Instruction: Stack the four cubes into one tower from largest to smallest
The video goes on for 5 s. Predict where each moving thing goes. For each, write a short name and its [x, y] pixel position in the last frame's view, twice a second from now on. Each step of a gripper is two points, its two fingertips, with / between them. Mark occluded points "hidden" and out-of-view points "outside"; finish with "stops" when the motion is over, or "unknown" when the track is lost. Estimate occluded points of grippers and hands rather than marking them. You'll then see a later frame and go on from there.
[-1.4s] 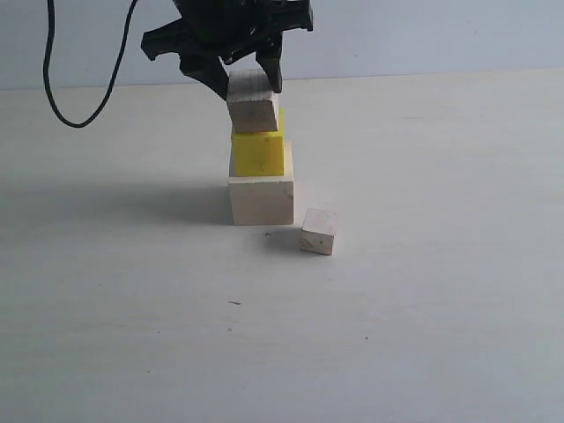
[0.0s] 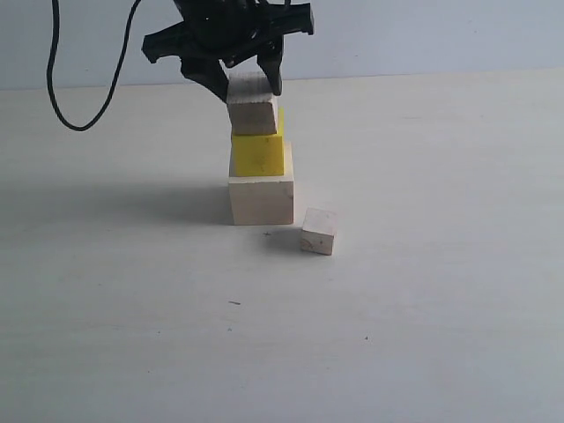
robot's left gripper: [224, 96]/[274, 89] [223, 96]/[273, 89] [226, 98]/[279, 89] [218, 95]/[272, 88] [218, 95]/[272, 88] [225, 98]/[278, 89] [225, 95]/[279, 86] [221, 25]/[255, 19] outside outside outside

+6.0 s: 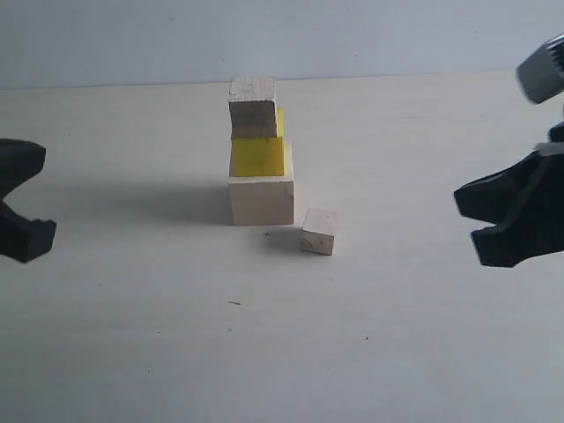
small wooden cube: [319, 231] [319, 231] [319, 231] [319, 231] [319, 231] [321, 231] [357, 208] [368, 127] [333, 73] [270, 61] [270, 61]
robot's left gripper: [43, 154]/[44, 154] [42, 94]/[43, 95] [36, 73]/[37, 73] [37, 76]/[38, 77] stops
robot's right gripper: [460, 203]/[460, 202] [386, 185]/[389, 182] [356, 192]/[371, 170] [334, 230]/[344, 198] [325, 245]/[335, 215] [321, 251]/[331, 225] [368, 232]/[383, 206] [356, 138]/[386, 120] [312, 70]/[353, 55] [245, 71]/[290, 64] [249, 73]/[294, 71]

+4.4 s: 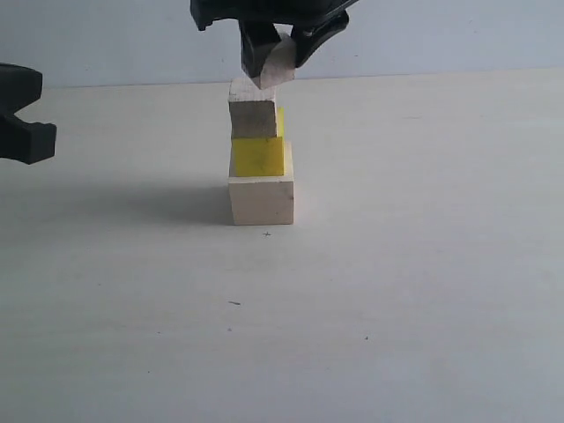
small wooden cube: [270, 62] [271, 61] [264, 62] [257, 63] [255, 66] stops
robot's right gripper: [246, 70]/[290, 61] [247, 68]/[293, 67] [236, 67]/[281, 67] [232, 66]/[279, 69] [229, 73]/[275, 75] [228, 76]/[273, 79] [228, 74]/[273, 78] [228, 74]/[273, 78] [229, 78]/[273, 81] [229, 78]/[273, 81] [230, 74]/[275, 76]

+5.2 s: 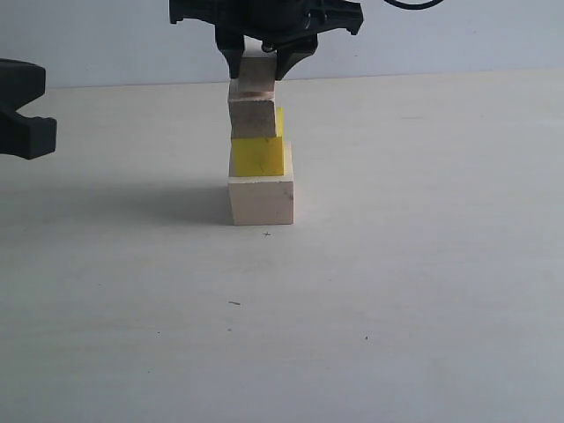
robot's left gripper: [42, 76]/[43, 77] [42, 76]/[43, 77] [42, 76]/[43, 77] [39, 73]/[40, 74] [39, 73]/[40, 74] [27, 61]/[28, 62] [16, 69]/[17, 70] outside outside outside outside
robot's right gripper: [231, 73]/[275, 76] [230, 73]/[275, 75] [229, 72]/[274, 75] [221, 72]/[277, 77] [213, 74]/[270, 81] outside [284, 19]/[284, 19] [475, 140]/[476, 140] outside stops

